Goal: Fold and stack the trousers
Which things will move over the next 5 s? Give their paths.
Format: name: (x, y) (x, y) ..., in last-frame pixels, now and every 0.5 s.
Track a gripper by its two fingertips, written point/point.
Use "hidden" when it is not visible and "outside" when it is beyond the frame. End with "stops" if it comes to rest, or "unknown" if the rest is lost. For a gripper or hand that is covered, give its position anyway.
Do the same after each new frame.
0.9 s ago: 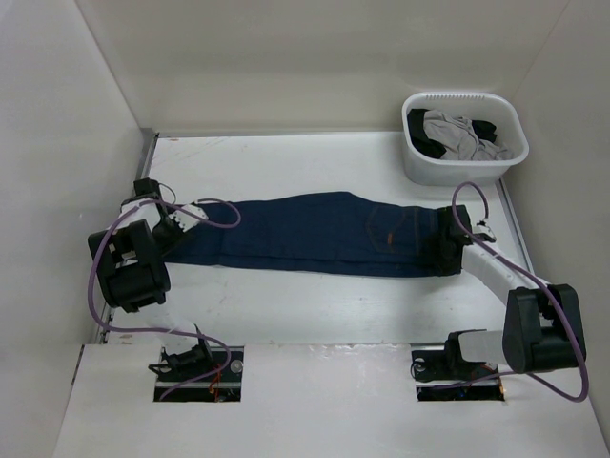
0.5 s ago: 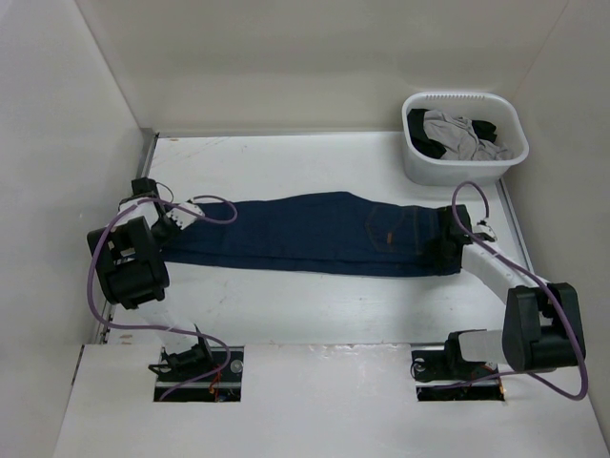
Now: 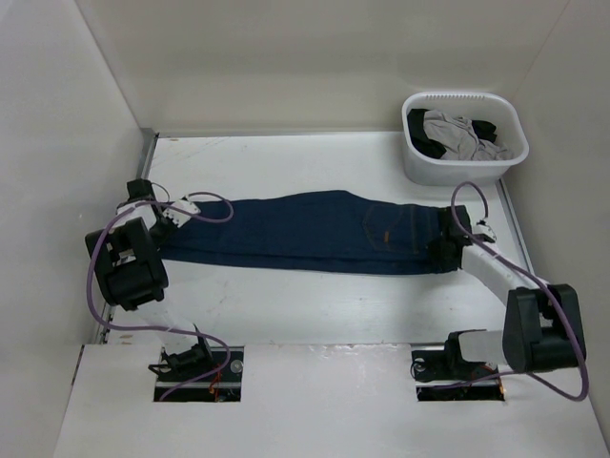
dark blue jeans: (313, 234) (313, 242) (314, 253) (314, 255) (313, 249) (318, 256) (307, 263) (303, 263) (303, 263) (324, 256) (394, 238)
robot's left gripper: (156, 243)/(157, 244) (149, 233)/(150, 234) (153, 259)/(155, 262) (144, 252)/(151, 261) (130, 234)/(145, 250) (171, 221)/(184, 237) (173, 219)/(186, 235) (170, 218)/(184, 234) (166, 218)/(181, 234) stops
robot's right gripper: (433, 255)/(433, 255) (442, 248)/(442, 248) (427, 282)/(432, 289) (425, 276)/(435, 306) (452, 274)/(452, 274) (447, 202)/(447, 202) (313, 252)/(313, 252) (285, 274)/(311, 257) (385, 257)/(411, 273) (398, 261)/(398, 261) (409, 190)/(409, 190)

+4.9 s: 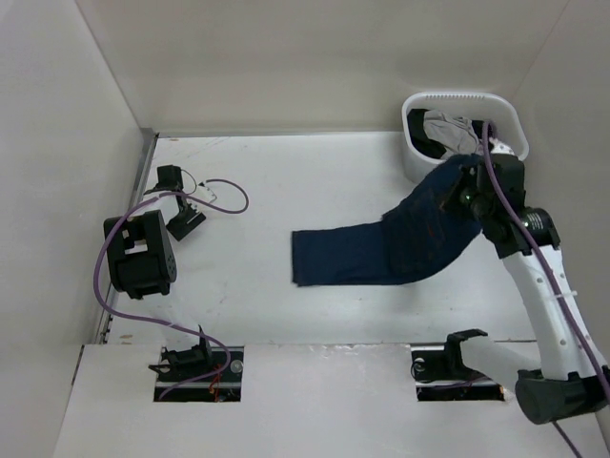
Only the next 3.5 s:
dark blue jeans: (399, 237) (372, 242) (337, 250) (338, 248) (321, 244) (315, 242) stops
robot's left gripper: (162, 219)/(177, 236) (153, 223)/(169, 238) (151, 224)/(168, 239) (232, 196)/(248, 209) (231, 211)/(248, 219) (191, 205)/(211, 208) (168, 200)/(192, 201) unknown
robot's right gripper: (438, 197)/(438, 197) (336, 225)/(336, 225) (267, 233)/(297, 229) (396, 246)/(421, 265) (369, 251)/(378, 257) (412, 211)/(437, 226) (470, 209)/(502, 231) unknown

